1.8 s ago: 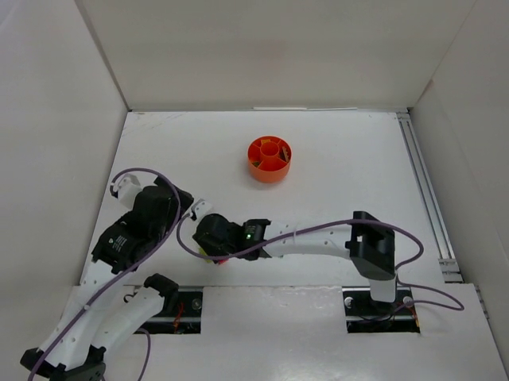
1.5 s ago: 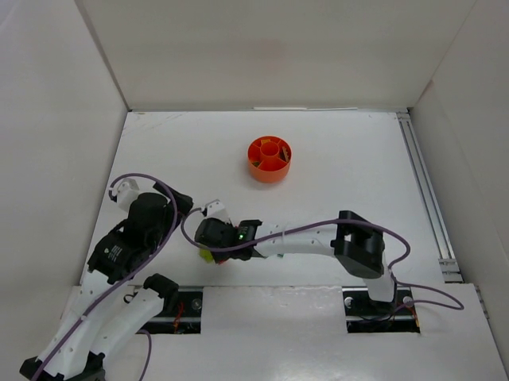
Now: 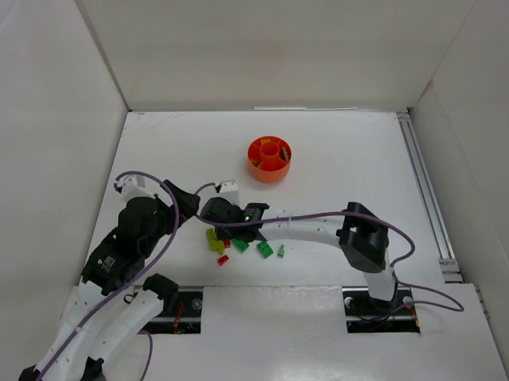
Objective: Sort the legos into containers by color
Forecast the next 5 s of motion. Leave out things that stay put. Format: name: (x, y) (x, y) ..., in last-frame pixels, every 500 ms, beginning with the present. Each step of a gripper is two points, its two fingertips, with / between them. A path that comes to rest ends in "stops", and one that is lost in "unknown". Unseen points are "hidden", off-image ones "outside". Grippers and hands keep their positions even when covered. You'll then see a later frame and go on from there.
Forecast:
large lime green lego: (212, 239) (247, 221) (267, 184) (260, 190) (256, 195) (254, 196) (250, 199) (241, 191) (230, 170) (221, 150) (219, 140)
small lime green lego: (219, 247) (257, 226) (276, 192) (269, 198) (265, 202) (261, 203) (258, 206) (249, 197) (237, 174) (226, 154) (224, 143)
red lego brick: (227, 243) (264, 220) (285, 189) (277, 193) (273, 197) (270, 198) (275, 192) (278, 179) hidden hidden (263, 131)
robot's left gripper: (173, 213)/(197, 196) (224, 195)/(243, 195) (235, 221)/(251, 220) (244, 201)/(256, 201) (248, 193)/(258, 194) (252, 192)/(257, 192) (248, 197)/(253, 197) (235, 188)/(241, 187) (220, 165)/(227, 163) (212, 144)/(219, 141) (214, 134)/(220, 132)
robot's right gripper: (220, 229)/(226, 228) (251, 209)/(256, 206) (272, 175)/(277, 173) (263, 180)/(268, 178) (259, 185)/(264, 183) (257, 185)/(262, 183) (267, 176)/(272, 174) (268, 168)/(273, 165) (266, 150)/(269, 145) (261, 150)/(263, 145) (263, 135)/(265, 130)

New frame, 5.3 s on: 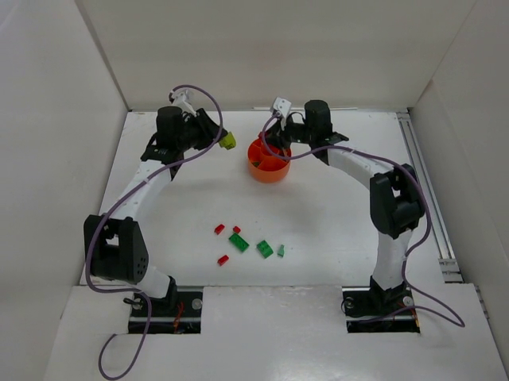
large lime green lego: (224, 139) (226, 139) (230, 139) (242, 141) (257, 157) (260, 165) (262, 173) (264, 180) (262, 175) (257, 164) (256, 155)
small lime green lego: (230, 141) (232, 141) (237, 142) (248, 147) (265, 165) (267, 173) (269, 181) (270, 187) (282, 179) (306, 165) (315, 161)
robot's left gripper: (219, 134)/(225, 131) (221, 134)/(227, 131) (226, 134)/(232, 132) (236, 136)/(242, 134) (256, 151)/(261, 154) (266, 172)/(269, 178) (268, 178)/(269, 186) (266, 175)/(267, 184) (264, 176)/(266, 184) (259, 154)/(264, 158) (252, 149)/(257, 151)
robot's right gripper: (262, 139)/(264, 135) (261, 142)/(264, 135) (265, 144)/(268, 136) (266, 140)/(270, 132) (275, 169)/(280, 156) (272, 193)/(274, 173) (270, 197)/(269, 177) (266, 192)/(266, 183) (277, 181)/(278, 173) (303, 168)/(306, 163) (311, 165)/(315, 159)

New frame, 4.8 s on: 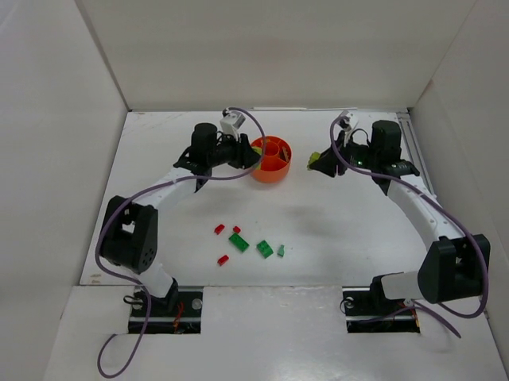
small lime green lego: (314, 160) (316, 162) (316, 162) (315, 162) (315, 163) (314, 163) (313, 163) (305, 161) (285, 156) (270, 151) hidden
robot's left gripper: (255, 153)/(260, 156) (255, 150)/(260, 152) (254, 145)/(259, 148) (253, 144)/(258, 147) (251, 143)/(258, 147) (249, 137)/(260, 144) (239, 131)/(259, 142) (212, 135)/(239, 140) (192, 153)/(219, 150) (189, 162)/(216, 155) (191, 168)/(217, 160)
robot's right gripper: (310, 164)/(314, 159) (312, 166)/(316, 161) (312, 167)/(316, 162) (312, 167)/(315, 161) (311, 168)/(315, 163) (311, 168)/(315, 163) (310, 168)/(313, 163) (302, 166)/(306, 160) (281, 162)/(285, 156) (264, 155)/(269, 149) (253, 157)/(258, 151)

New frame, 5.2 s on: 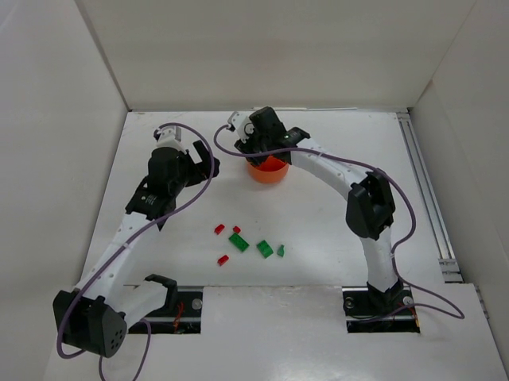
robot's left gripper: (191, 168)/(217, 161) (192, 169)/(218, 161) (193, 169)/(219, 162) (193, 169)/(219, 162) (194, 169)/(220, 162) (196, 175)/(222, 167) (198, 189)/(223, 178) (200, 202)/(223, 189) (202, 221)/(225, 208) (206, 232)/(225, 219) (212, 235)/(222, 229)
robot's right gripper: (249, 158)/(254, 151) (251, 156)/(257, 150) (251, 159)/(256, 152) (250, 160)/(256, 152) (250, 158)/(257, 149) (262, 155)/(272, 145) (268, 163)/(278, 154) (278, 180)/(288, 171) (274, 216)/(281, 206) (284, 216)/(294, 207) (290, 216)/(302, 208)

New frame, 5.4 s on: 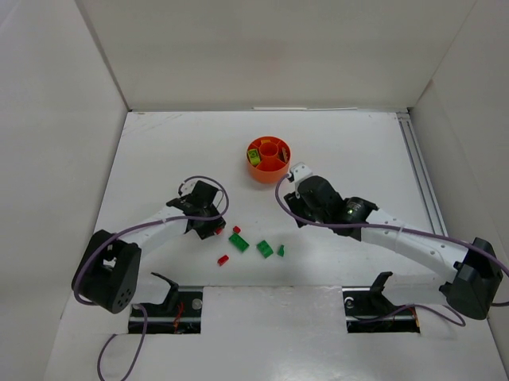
red lego brick: (220, 229) (225, 228) (231, 227) (231, 226) hidden hidden hidden hidden hidden hidden hidden
robot's left gripper: (213, 231)/(221, 226) (221, 228)/(227, 225) (220, 226)/(232, 220) (226, 224)/(234, 222) (234, 227)/(238, 226) (242, 209)/(246, 209) (272, 157)/(277, 156) (275, 153)/(279, 153) (275, 153)/(279, 153) (273, 152)/(277, 152) (266, 145)/(271, 145)
robot's right gripper: (294, 212)/(306, 205) (295, 211)/(308, 204) (296, 212)/(308, 205) (297, 212)/(309, 204) (298, 211)/(310, 204) (303, 207)/(315, 200) (314, 189)/(328, 184) (318, 181)/(331, 176) (319, 179)/(332, 174) (320, 175)/(334, 170) (320, 175)/(333, 170)

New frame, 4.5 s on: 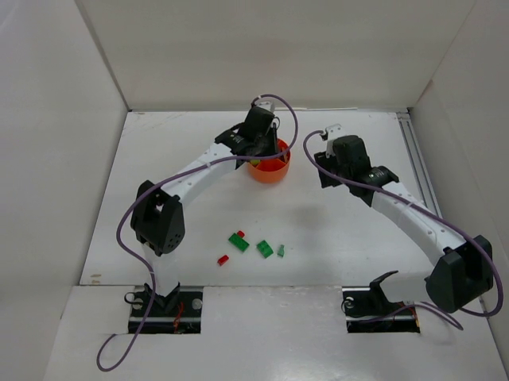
robot's left gripper: (273, 152)/(277, 152) (266, 145)/(271, 145) (267, 146)/(272, 146) (264, 146)/(274, 145) (261, 142)/(274, 141) (241, 163)/(261, 161) (208, 219)/(234, 209) (180, 229)/(202, 208) (176, 231)/(198, 209) (178, 227)/(201, 207) (200, 203)/(227, 191)
robot's right gripper: (320, 175)/(334, 170) (320, 175)/(333, 170) (320, 176)/(333, 171) (318, 177)/(331, 172) (312, 182)/(324, 176) (294, 201)/(306, 193) (258, 252)/(263, 239) (226, 274)/(224, 260) (219, 269)/(217, 261) (219, 254)/(218, 250) (263, 150)/(265, 147)

